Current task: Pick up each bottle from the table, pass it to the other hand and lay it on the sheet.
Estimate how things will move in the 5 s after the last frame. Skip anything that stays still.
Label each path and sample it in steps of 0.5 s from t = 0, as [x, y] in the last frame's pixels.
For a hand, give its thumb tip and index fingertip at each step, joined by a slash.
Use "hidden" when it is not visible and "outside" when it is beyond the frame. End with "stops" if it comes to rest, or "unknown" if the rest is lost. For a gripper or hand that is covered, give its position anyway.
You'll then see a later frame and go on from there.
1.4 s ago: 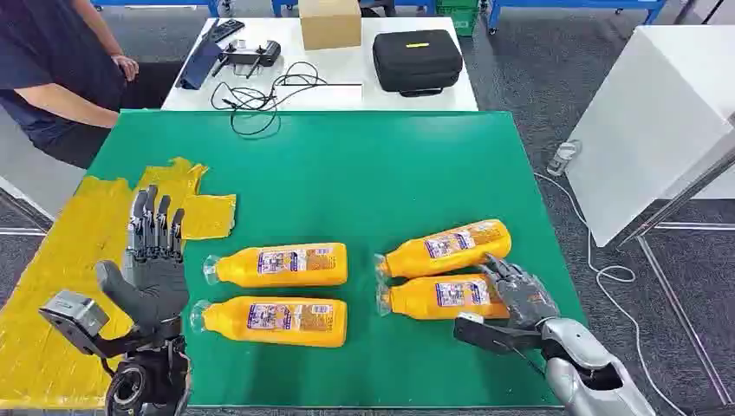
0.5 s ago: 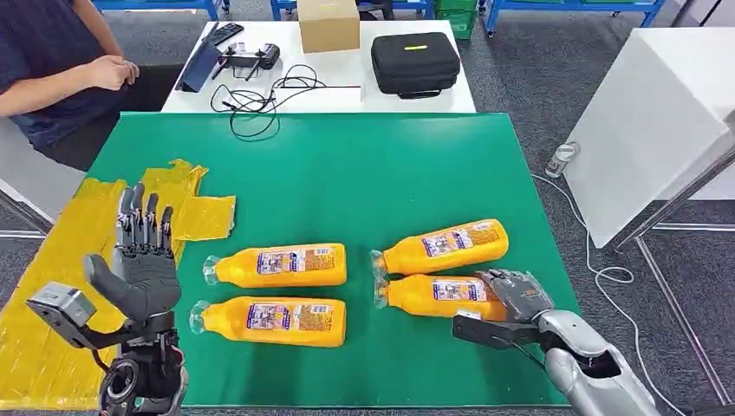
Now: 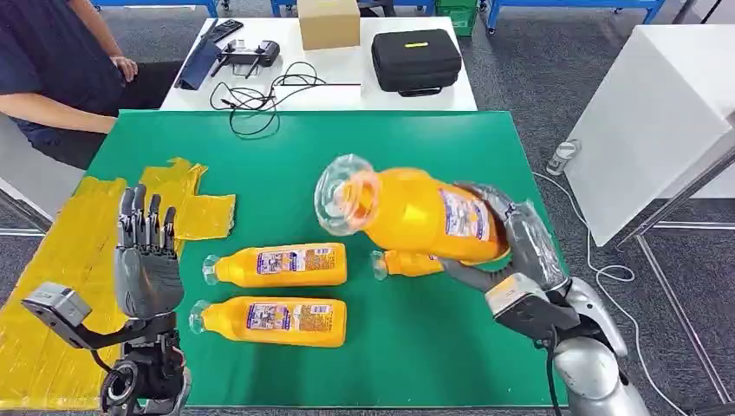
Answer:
orange detergent bottle: [419, 215] [349, 177] [280, 139] [217, 112] [161, 176] [132, 222] [134, 228] [131, 221] [125, 209] [131, 179] [120, 199]
left robot hand: [123, 251]/[126, 191] [171, 233]/[158, 172] [219, 215]/[189, 154] [254, 200]/[210, 143] [236, 220]/[193, 159] [227, 243]/[189, 173] [226, 250]/[192, 192] [215, 239]/[181, 192] [196, 219]/[161, 177] [187, 194]/[130, 171] [167, 205]/[105, 192]
right robot hand: [442, 262]/[455, 184] [383, 227]/[395, 156] [323, 191]/[335, 129] [270, 165]/[280, 110] [231, 224]/[231, 159] [216, 271]/[207, 197] [222, 281]/[205, 204] [237, 285]/[224, 205] [260, 289]/[258, 205] [284, 287]/[288, 205] [297, 288]/[294, 207]
human hand on the left: [126, 121]/[136, 129] [126, 121]/[135, 129] [125, 121]/[134, 129] [124, 110]/[135, 120] [103, 46]/[114, 58] [108, 81]/[116, 90] [122, 110]/[135, 116] [124, 89]/[139, 97] [124, 70]/[139, 83] [116, 92]/[131, 100] [122, 97]/[138, 107]

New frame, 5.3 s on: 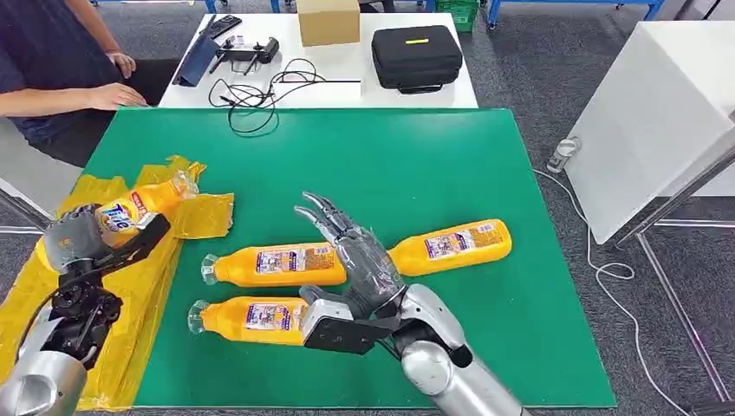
orange detergent bottle: [109, 223] [100, 212] [92, 201] [101, 173] [110, 145] [135, 98] [155, 80] [162, 78] stops
orange detergent bottle: [447, 248] [447, 248] [447, 248] [447, 248] [447, 248] [447, 248] [447, 248] [447, 248] [447, 248] [448, 249] [460, 255]
left robot hand: [152, 218]/[94, 207] [142, 236]/[96, 209] [132, 253]/[99, 210] [97, 244]/[62, 204] [61, 235]/[25, 197] [46, 226]/[5, 175] [46, 227]/[4, 183] [41, 231]/[2, 196] [38, 230]/[1, 196] [37, 226]/[1, 193] [24, 217]/[2, 190]
right robot hand: [303, 291]/[295, 208] [297, 292]/[290, 214] [292, 293]/[285, 219] [370, 280]/[364, 213] [449, 267]/[443, 207] [516, 257]/[509, 203] [491, 243]/[480, 196] [450, 236]/[437, 192] [424, 249]/[414, 210] [420, 267]/[413, 232] [438, 270]/[435, 233]
human hand on the left: [129, 88]/[147, 102] [123, 107]/[137, 119] [117, 126]/[126, 136] [115, 122]/[122, 136] [114, 118]/[117, 136] [128, 95]/[141, 116] [145, 87]/[162, 107] [154, 91]/[169, 109] [156, 100]/[167, 116] [158, 107]/[164, 121] [158, 107]/[164, 120]

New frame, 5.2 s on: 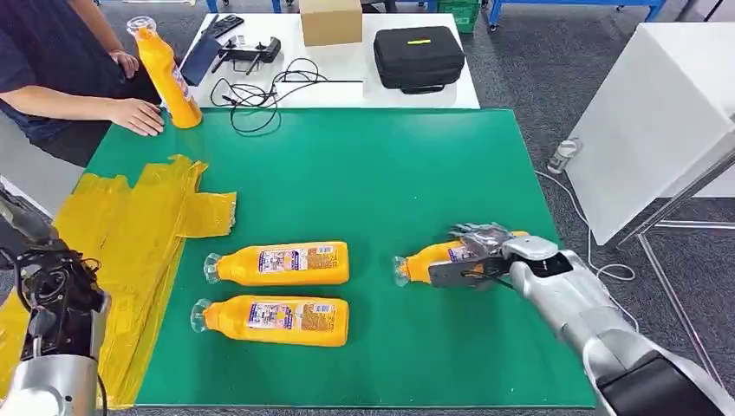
orange detergent bottle: [467, 257] [480, 261] [487, 263] [479, 259] [442, 229] [376, 168] [306, 131] [231, 128] [185, 149] [170, 175] [163, 179]
left robot hand: [17, 213]/[2, 187] [11, 221]/[2, 198] [10, 223]/[2, 199] [6, 210]/[18, 176] [39, 194]/[65, 148] [129, 191]/[143, 138] [197, 190]/[193, 131] [230, 190]/[201, 129] [232, 194]/[200, 129] [221, 202]/[200, 144] [218, 199]/[190, 152]
right robot hand: [450, 270]/[450, 233] [477, 270]/[480, 232] [497, 273]/[498, 237] [497, 270]/[500, 235] [466, 249]/[472, 211] [410, 205]/[417, 159] [350, 180]/[359, 131] [282, 184]/[296, 137] [243, 201]/[258, 154] [231, 218]/[241, 169] [228, 227]/[234, 178]

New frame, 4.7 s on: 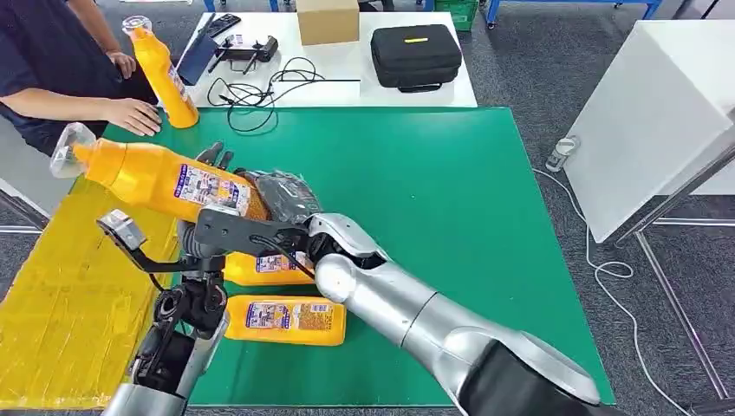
orange detergent bottle: [167, 182] [161, 177] [155, 172] [129, 193] [67, 242] [86, 257] [105, 271] [138, 268] [165, 253] [136, 218] [87, 162]
orange detergent bottle: [280, 265] [280, 265] [280, 265] [280, 265] [280, 265] [284, 264] [288, 263] [295, 260] stops
left robot hand: [218, 205]/[202, 154] [218, 196]/[181, 151] [217, 187]/[161, 147] [155, 214]/[106, 175] [80, 267]/[34, 225] [103, 279]/[69, 236] [126, 292]/[103, 247] [146, 293]/[125, 240] [131, 277]/[91, 222] outside outside
right robot hand: [227, 223]/[235, 172] [229, 230]/[233, 182] [230, 237]/[230, 191] [319, 198]/[322, 146] [354, 186]/[355, 136] [352, 186]/[352, 136] [350, 185]/[350, 137] [345, 186]/[345, 139] [340, 190]/[341, 145] [319, 220]/[317, 167] [285, 265]/[276, 197]
human hand on the left: [154, 106]/[161, 118] [154, 106]/[161, 118] [154, 106]/[161, 117] [154, 106]/[161, 118] [154, 105]/[162, 116] [154, 105]/[162, 117] [155, 106]/[163, 118] [155, 106]/[163, 118] [152, 133]/[155, 145] [123, 139]/[111, 155] [84, 122]/[65, 144]

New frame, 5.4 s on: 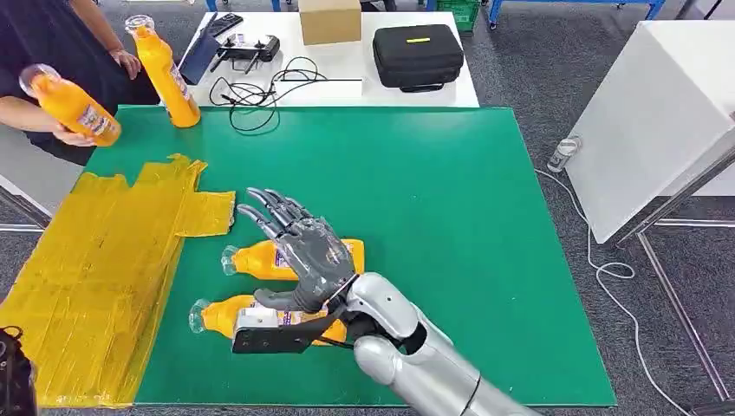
orange detergent bottle: [75, 108] [156, 97] stops
orange detergent bottle: [273, 321] [273, 321] [279, 317] [284, 316] [284, 319] [283, 286] [279, 221] [252, 185] [216, 183] [179, 208] [162, 222]
left robot hand: outside outside outside outside outside [16, 244]/[23, 172] [99, 230]/[116, 178] [143, 236]/[171, 180] [157, 235]/[182, 184] [164, 230]/[180, 171] [169, 231]/[179, 169]
right robot hand: [256, 295]/[238, 207] [266, 367]/[246, 287] [316, 373]/[295, 306] [323, 359]/[305, 305] [323, 359]/[311, 305] [331, 331]/[318, 276] [333, 274]/[318, 213] [310, 245]/[299, 180] [280, 244]/[267, 179] [244, 269]/[231, 201] [228, 282]/[215, 214]
human hand on the left: [71, 118]/[94, 141] [152, 116]/[173, 132] [140, 101]/[154, 122] stops

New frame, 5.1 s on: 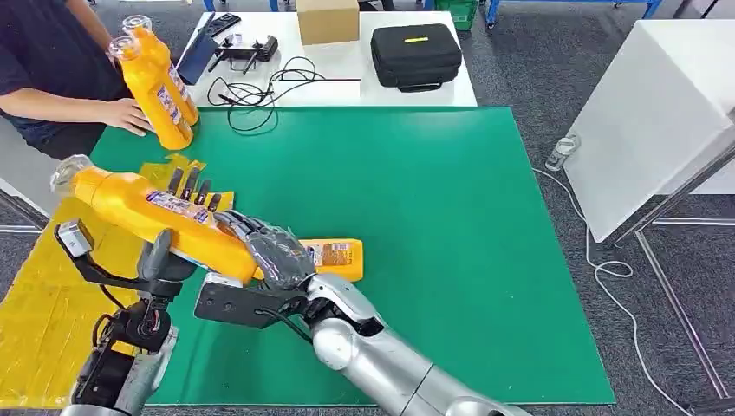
orange detergent bottle: [162, 223] [156, 231] [132, 224] [89, 203] [55, 228] [108, 283] [131, 287] [141, 285] [140, 282] [139, 271] [138, 267]
left robot hand: [169, 231]/[179, 170] [168, 240]/[173, 192] [149, 238]/[135, 196] [115, 228]/[71, 179] [75, 253]/[28, 211] [136, 301]/[113, 257] [155, 308]/[139, 260] [162, 308]/[144, 252] [161, 306]/[133, 237] [91, 244]/[43, 198] [60, 244]/[30, 191]
right robot hand: [227, 283]/[215, 215] [225, 289]/[211, 224] [244, 280]/[234, 215] [280, 257]/[278, 189] [289, 246]/[291, 178] [285, 248]/[283, 179] [285, 249]/[282, 182] [287, 252]/[283, 185] [291, 258]/[287, 190] [297, 263]/[305, 210] [301, 271]/[317, 229]
human hand on the left: [140, 103]/[154, 124] [140, 103]/[154, 124] [140, 103]/[154, 124] [140, 102]/[154, 123] [140, 102]/[154, 123] [140, 102]/[154, 123] [140, 102]/[154, 123] [140, 102]/[154, 123] [140, 102]/[154, 123] [138, 115]/[150, 135] [138, 205]/[130, 219]

